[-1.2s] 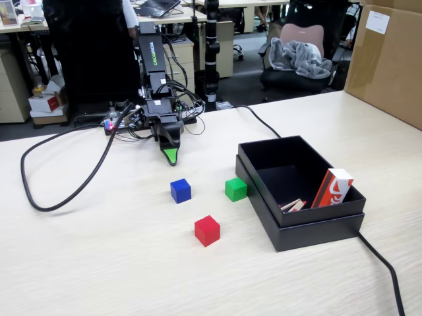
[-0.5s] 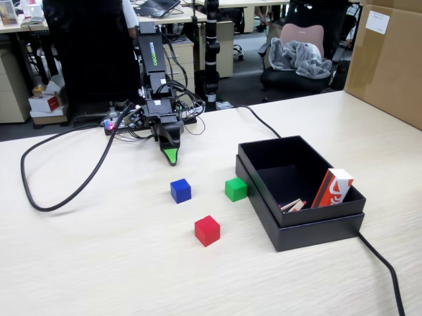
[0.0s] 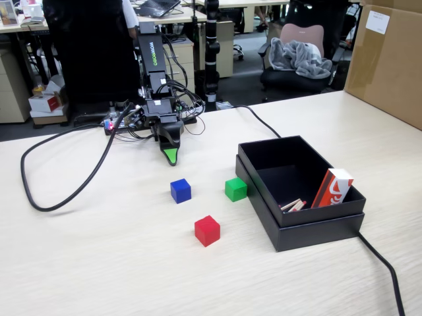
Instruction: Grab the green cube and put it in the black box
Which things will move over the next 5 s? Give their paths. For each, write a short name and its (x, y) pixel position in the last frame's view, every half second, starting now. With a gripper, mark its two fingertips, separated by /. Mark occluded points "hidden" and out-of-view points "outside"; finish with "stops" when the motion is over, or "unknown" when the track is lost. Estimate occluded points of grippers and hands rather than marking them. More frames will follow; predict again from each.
green cube: (236, 190) (236, 190) (236, 190) (236, 190) (236, 190) (234, 170) (232, 151) (247, 140) (280, 146) (277, 159) (275, 171)
black robot gripper: (173, 165)/(177, 147) (175, 165)/(178, 147) (189, 169)/(195, 158) (206, 174)/(216, 173) (224, 179)/(237, 188) (226, 168)/(236, 173) (228, 156)/(234, 159) (245, 149)/(254, 149) (276, 147)/(294, 147) (272, 147)/(296, 144) (269, 146)/(297, 140)

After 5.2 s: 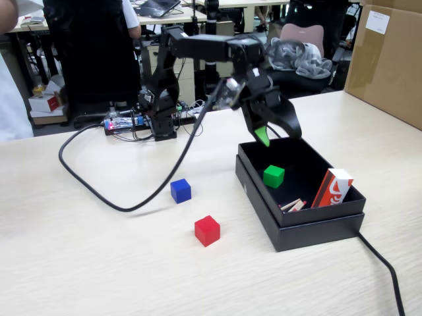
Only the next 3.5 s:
black robot gripper: (268, 146)/(298, 138) (227, 150)/(245, 140) (186, 153)/(192, 142) (171, 161)/(171, 144) (172, 165)/(173, 145) stops

